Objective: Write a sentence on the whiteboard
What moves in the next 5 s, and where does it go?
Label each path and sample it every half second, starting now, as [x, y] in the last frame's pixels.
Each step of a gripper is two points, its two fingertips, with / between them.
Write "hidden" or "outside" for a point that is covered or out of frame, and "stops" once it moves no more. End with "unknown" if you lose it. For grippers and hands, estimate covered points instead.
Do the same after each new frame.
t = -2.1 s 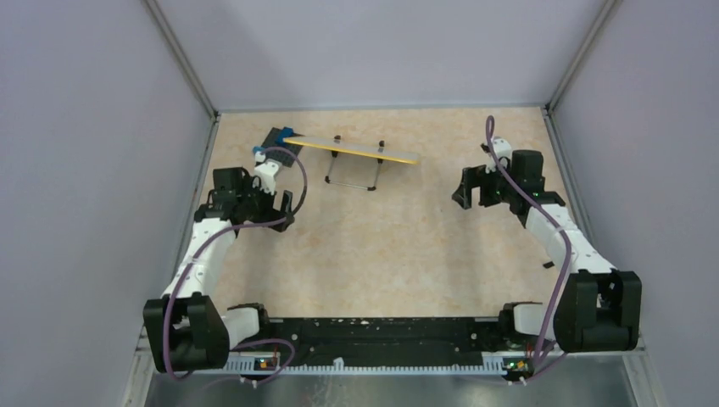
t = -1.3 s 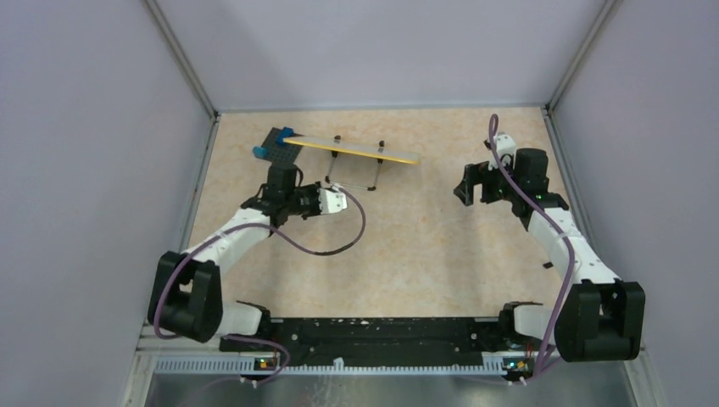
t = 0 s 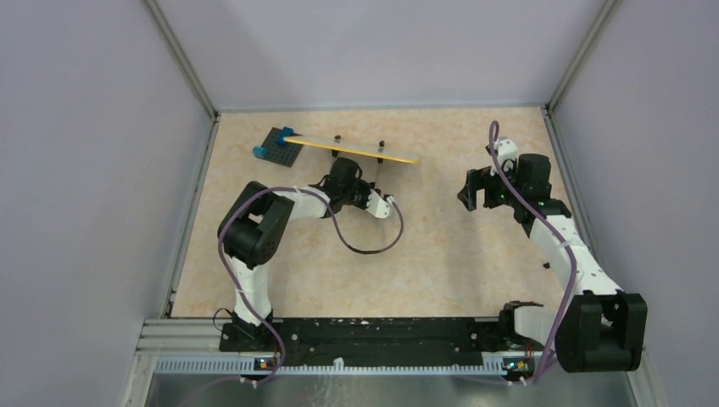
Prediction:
yellow-framed whiteboard: [351, 151] [351, 151] [351, 151] [351, 151] [348, 160] [345, 170] [334, 196] [333, 200] [333, 201] stops
robot's left gripper: [370, 188]/[370, 188] [369, 192]/[369, 192] [367, 192]/[367, 192] [369, 182]/[369, 182] [370, 189]/[370, 189] [361, 206]/[361, 206] [344, 229]/[344, 230] [330, 251]/[328, 256] [319, 249]/[320, 255] [306, 213]/[313, 222] [299, 174]/[311, 181]
robot's right gripper: [460, 194]/[485, 186] [460, 194]/[486, 186] [460, 193]/[486, 185] [460, 194]/[486, 186] [459, 194]/[485, 186] [459, 195]/[484, 187] [454, 188]/[476, 181] [422, 171]/[437, 166] [381, 172]/[390, 168] [365, 193]/[371, 191] [375, 213]/[377, 212]

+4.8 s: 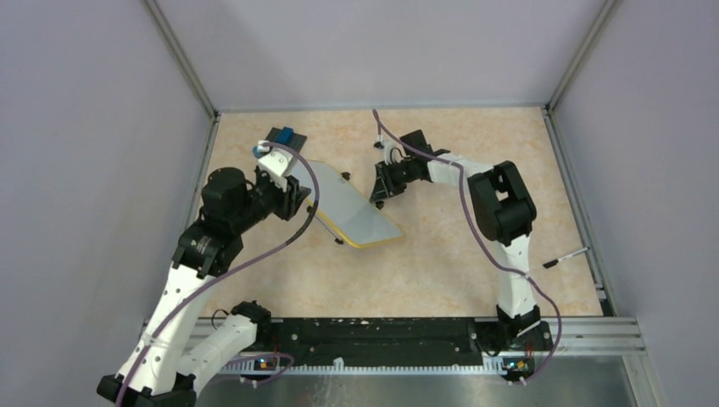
yellow-framed whiteboard: [334, 202] [344, 209] [340, 211] [340, 211] [340, 211] [341, 213] [347, 205] [354, 194] stops
robot's left gripper: [300, 181]/[310, 189] [299, 165]/[313, 172] [301, 163]/[316, 171] [298, 157]/[314, 162] [299, 156]/[314, 161] [298, 153]/[314, 159] [296, 151]/[313, 156] [293, 150]/[310, 153] [289, 150]/[308, 152] [262, 157]/[286, 153] [271, 196]/[290, 191]
robot's right gripper: [371, 202]/[373, 201] [381, 233]/[383, 233] [390, 202]/[395, 194] [392, 203]/[395, 193] [388, 208]/[389, 198] [388, 205]/[388, 203] [399, 213]/[400, 211] [418, 216]/[419, 215] [396, 237]/[412, 227] [382, 258]/[395, 243] [386, 256]/[395, 241]

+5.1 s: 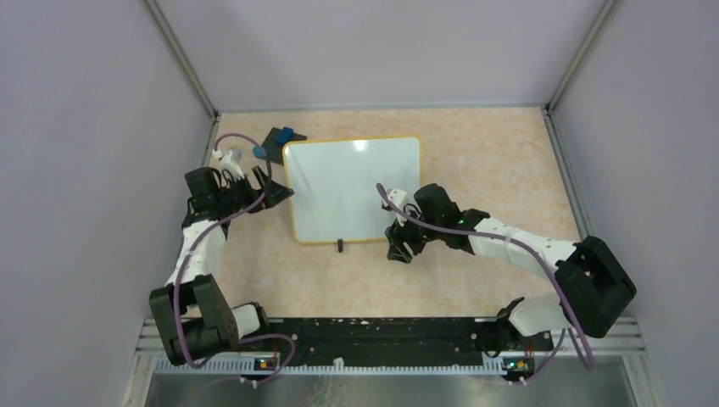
robot's left gripper: [275, 195]/[293, 190] [300, 197]/[318, 195] [308, 204]/[326, 202] [307, 208]/[325, 205] [317, 211]/[334, 209] [323, 210]/[339, 210] [328, 210]/[343, 211] [316, 209]/[334, 210] [292, 209]/[311, 206] [269, 168]/[295, 171] [262, 168]/[289, 169]
robot's right gripper: [389, 255]/[397, 241] [391, 254]/[397, 243] [395, 245]/[398, 241] [398, 247]/[404, 240] [397, 248]/[404, 242] [397, 248]/[404, 241] [398, 247]/[404, 241] [402, 242]/[406, 238] [411, 233]/[415, 229] [404, 230]/[410, 224] [413, 223]/[413, 223]

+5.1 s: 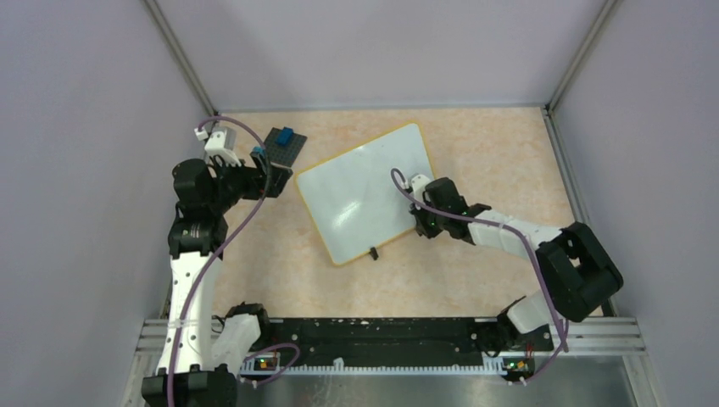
yellow-framed whiteboard: [368, 193] [394, 209] stops
white marker pen: hidden [566, 257] [566, 257] [566, 257] [566, 257] [566, 257] [566, 257] hidden [527, 216] [468, 192] [426, 196]
black marker cap: hidden hidden hidden hidden [550, 264] [550, 264] [544, 257] [531, 234] [512, 206] [455, 179] [412, 182]
robot's left gripper: [262, 168]/[290, 169] [265, 168]/[292, 169] [265, 166]/[292, 167] [271, 166]/[296, 168] [285, 172]/[306, 180] [288, 172]/[307, 182] [287, 173]/[307, 181] [287, 173]/[306, 180] [275, 146]/[298, 157] [327, 144]/[341, 162] [364, 156]/[372, 176]
robot's right gripper: [420, 226]/[421, 226] [446, 239]/[446, 239] [446, 256]/[453, 247] [465, 235]/[479, 218] [537, 246]/[547, 231] [563, 251]/[566, 235] [558, 260]/[559, 245] [558, 251]/[558, 250] [534, 220]/[534, 220] [464, 189]/[464, 189] [429, 194]/[429, 194]

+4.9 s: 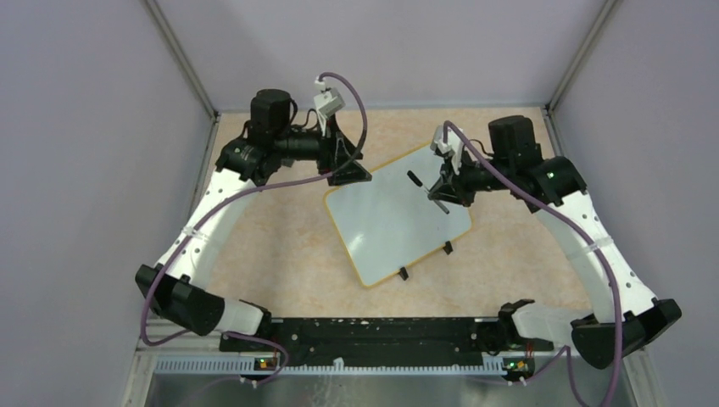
white marker pen: [428, 192] [417, 216] [411, 238] [412, 245] [412, 246] [403, 220] [387, 176] [382, 171] [383, 164] stops
black marker cap: [415, 179] [402, 202] [396, 226] [397, 234] [395, 236] [384, 214] [364, 175] [358, 171] [358, 165] stops
robot's left gripper: [363, 155]/[371, 175] [387, 170]/[381, 207] [406, 207]/[394, 238] [402, 225]/[395, 237] [399, 232]/[395, 239] [384, 215]/[384, 216] [357, 166]/[358, 166] [356, 172]/[356, 173] [356, 164]/[356, 165] [359, 165]/[359, 165] [363, 167]/[363, 167]
robot's right gripper: [429, 194]/[429, 194] [414, 224]/[414, 224] [412, 240]/[412, 240] [411, 248]/[411, 248] [411, 249]/[411, 249] [423, 199]/[427, 183] [427, 173]/[433, 160] [397, 174]/[401, 163] [390, 166]/[391, 161] [382, 169]/[383, 165] [379, 167]/[380, 166]

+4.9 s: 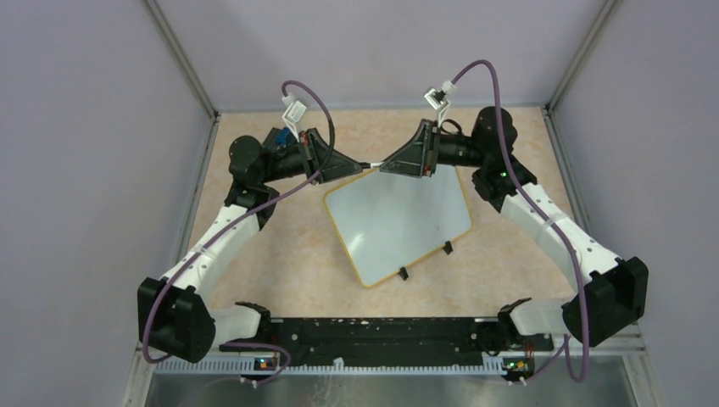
white marker pen: [386, 165] [386, 166] [413, 145] [419, 170] [415, 196] [416, 203] [412, 203] stops
black marker cap: [364, 165] [364, 168] [325, 151] hidden hidden hidden [295, 218] stops
robot's left gripper: [362, 167]/[362, 167] [360, 167]/[360, 167] [323, 151]/[323, 152] [279, 155]/[280, 155] [265, 209]/[265, 210] [276, 218]/[279, 219] [282, 220]/[293, 224] [292, 176]/[306, 181] [327, 158]/[331, 164] [358, 176]/[361, 179] [369, 179]/[369, 179]
robot's right gripper: [379, 168]/[380, 166] [382, 166]/[382, 166] [416, 147]/[416, 147] [425, 170]/[426, 170] [416, 195]/[416, 194] [415, 203]/[416, 202] [413, 204]/[413, 203] [408, 204]/[408, 203] stops

